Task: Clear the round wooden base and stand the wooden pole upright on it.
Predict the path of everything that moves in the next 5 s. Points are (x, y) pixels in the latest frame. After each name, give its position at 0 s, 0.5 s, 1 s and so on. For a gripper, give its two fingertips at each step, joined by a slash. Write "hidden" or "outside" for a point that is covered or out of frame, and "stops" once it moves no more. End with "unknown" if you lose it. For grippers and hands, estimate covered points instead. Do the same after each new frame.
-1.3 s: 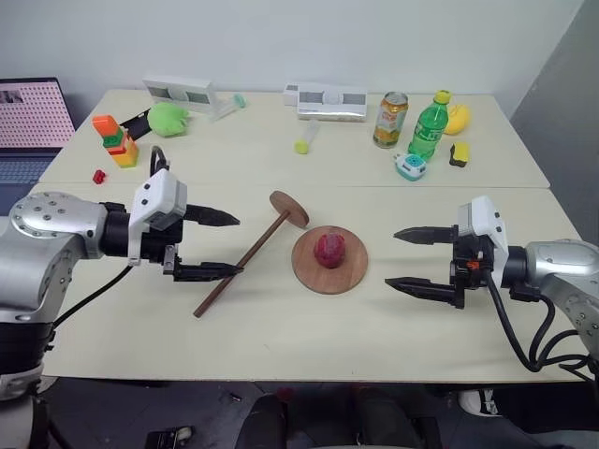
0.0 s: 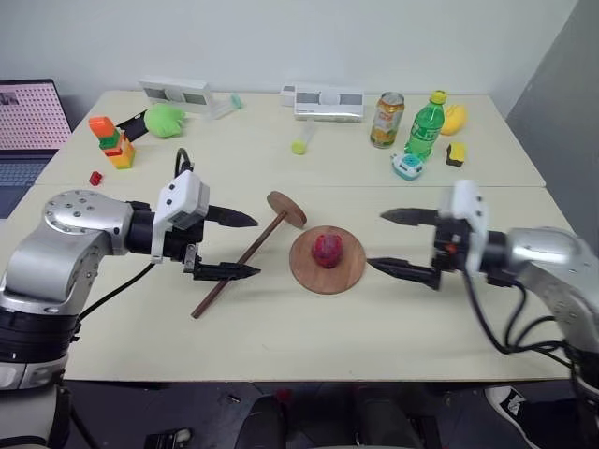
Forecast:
dark red fruit: (328, 250) (352, 231) (382, 209) (427, 193) (443, 194) (452, 194) (454, 196) (463, 196) stops
wooden pole with disc top: (257, 243) (257, 243) (256, 243) (252, 245) (248, 247) (250, 246) (254, 244) (259, 242) (259, 242) (259, 242) (253, 230)
left gripper: (258, 224)/(261, 270) (264, 229)/(264, 278) (266, 230)/(267, 278) (271, 231)/(275, 279) (272, 230)/(280, 277) (274, 230)/(280, 278) (241, 240)/(249, 281) (234, 220)/(256, 244) (241, 231)/(256, 256) (248, 241)/(255, 268) (237, 237)/(247, 251)
right gripper: (380, 215)/(366, 260) (374, 205)/(360, 240) (390, 193)/(378, 216) (425, 182)/(415, 201) (440, 182)/(423, 200) (463, 189)/(443, 206) (435, 206)/(416, 239) (386, 249)/(388, 298) (379, 246)/(380, 295) (372, 244)/(373, 292) (370, 243)/(368, 289)

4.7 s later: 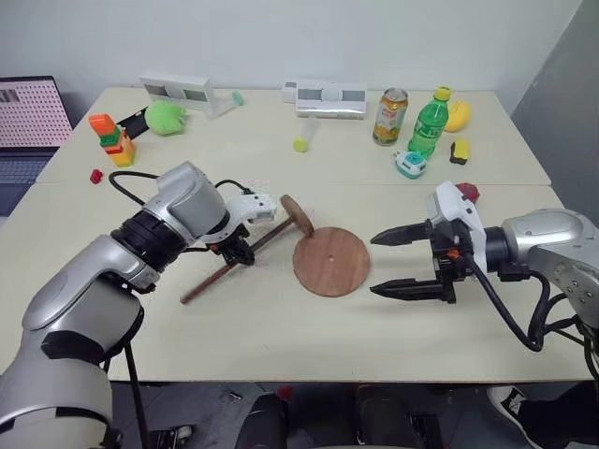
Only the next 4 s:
wooden pole with disc top: (258, 243) (261, 193) (307, 74) (344, 135) (350, 166) (349, 174) (349, 178) (347, 178) (342, 178)
left gripper: (242, 248)/(252, 263) (253, 211)/(262, 223) (328, 132)/(334, 138) (358, 184)/(363, 193) (357, 208)/(362, 218) (356, 214)/(360, 223) (349, 219)/(356, 233) (314, 220)/(325, 250) (264, 214)/(273, 255)
right gripper: (370, 241)/(369, 289) (369, 243)/(366, 289) (369, 243)/(363, 288) (384, 254)/(375, 296) (388, 255)/(376, 296) (390, 259)/(377, 299) stops

